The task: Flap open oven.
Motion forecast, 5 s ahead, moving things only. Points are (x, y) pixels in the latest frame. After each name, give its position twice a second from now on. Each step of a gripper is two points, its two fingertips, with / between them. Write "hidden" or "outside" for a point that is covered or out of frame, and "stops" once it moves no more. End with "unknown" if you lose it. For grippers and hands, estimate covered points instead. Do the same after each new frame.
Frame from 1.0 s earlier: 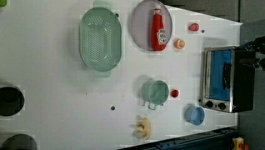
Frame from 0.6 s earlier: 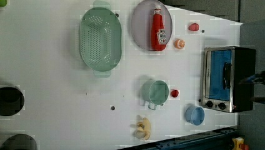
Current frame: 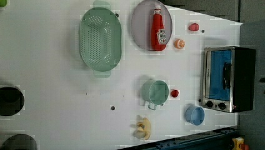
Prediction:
blue toaster oven door: (220, 75) (220, 75) (220, 75) (220, 75) (220, 75) (220, 75) (220, 75) (219, 75) (216, 75) (209, 75) (202, 74)
robot gripper: (260, 80)/(264, 93) (245, 87)/(248, 91) (239, 86)/(241, 88) (238, 81)/(240, 83) (238, 81)/(239, 83) (228, 80)/(229, 83) (225, 78)/(225, 80) (221, 77)/(222, 79) (216, 76)/(216, 78) (203, 74)/(204, 76) (193, 74)/(193, 76)

